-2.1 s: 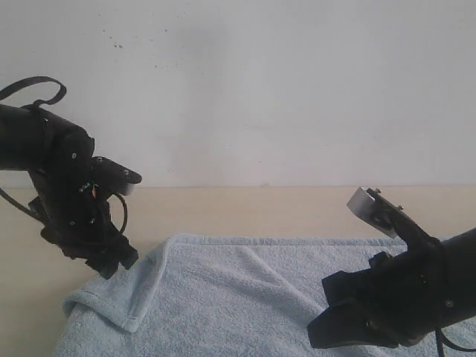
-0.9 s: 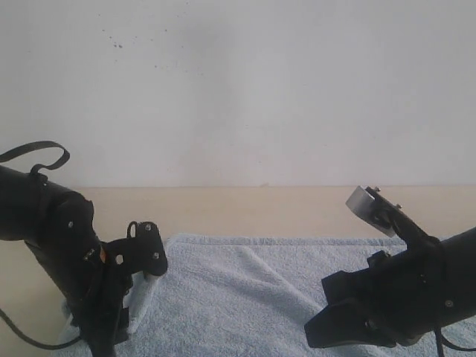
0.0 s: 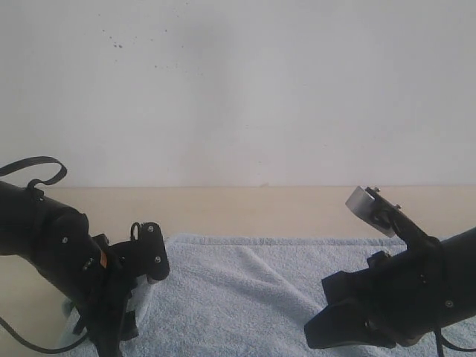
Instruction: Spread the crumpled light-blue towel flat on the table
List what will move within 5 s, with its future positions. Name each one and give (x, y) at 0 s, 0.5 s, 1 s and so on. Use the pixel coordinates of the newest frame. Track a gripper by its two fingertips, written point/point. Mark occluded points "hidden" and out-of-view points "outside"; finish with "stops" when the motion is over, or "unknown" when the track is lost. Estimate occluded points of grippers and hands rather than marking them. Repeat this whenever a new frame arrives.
light-blue towel: (277, 299) (277, 299) (277, 299) (276, 299) (275, 299) (270, 299) (266, 300) (266, 300) (266, 300) (267, 299) (277, 297)
robot's left gripper: (128, 299)/(133, 337) (125, 304)/(127, 323) (114, 283)/(115, 286) (170, 281)/(171, 283) (152, 283)/(154, 285) (89, 234)/(91, 235) (83, 208)/(86, 209) (62, 261)/(65, 261) (86, 267)/(88, 268) stops
robot's right gripper: (306, 339)/(306, 339) (306, 339)/(306, 339) (305, 340)/(306, 340) (303, 337)/(304, 337) (303, 336)/(304, 336) (303, 336)/(303, 336) (373, 255)/(373, 255) (400, 244)/(400, 244) (432, 260)/(432, 260) (450, 261)/(450, 261) outside

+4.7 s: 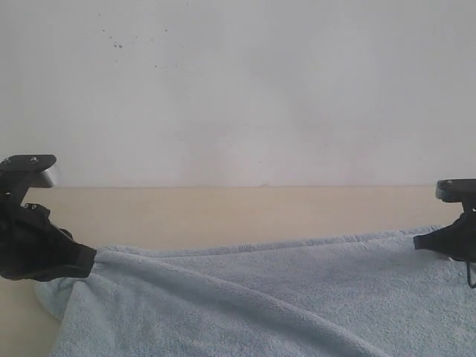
light-blue towel: (268, 298) (282, 296) (293, 295) (293, 295) (286, 296) (281, 298) (281, 298) (281, 298) (281, 298) (280, 298) (274, 297)
robot's left gripper: (87, 267)/(89, 268) (86, 265)/(89, 265) (93, 321)/(95, 322) outside outside outside (68, 235)/(70, 236) (133, 242)/(135, 243) (129, 255)/(131, 256) (118, 249)/(120, 250) (103, 233)/(105, 234)
robot's right gripper: (451, 264)/(451, 264) outside (465, 197)/(465, 197) (380, 145)/(381, 145) (382, 136)/(382, 136) (381, 148)/(381, 148) (438, 224)/(438, 224) (412, 219)/(412, 219) (402, 224)/(402, 224) (371, 227)/(371, 227) (382, 176)/(383, 176)

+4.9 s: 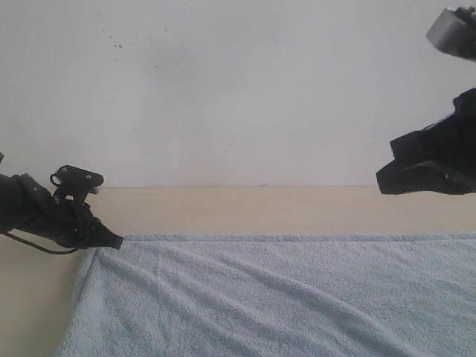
robot's left gripper: (102, 237)/(104, 238) (113, 210)/(115, 210) (94, 259)/(96, 259) (132, 303)/(134, 303) (129, 315)/(131, 315) (129, 318)/(131, 318) (129, 318)/(131, 318) (128, 318)/(130, 318) (124, 313)/(126, 314) (65, 182)/(68, 182) outside
robot's right gripper: (379, 181)/(380, 181) (423, 173)/(424, 173) outside outside outside outside outside outside outside outside (413, 142)/(413, 142)

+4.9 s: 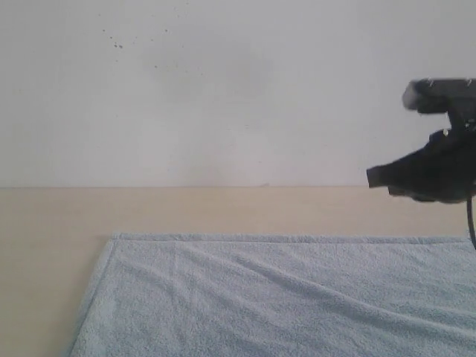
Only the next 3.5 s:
robot's right gripper: (392, 185)/(392, 185) outside outside outside outside outside stops

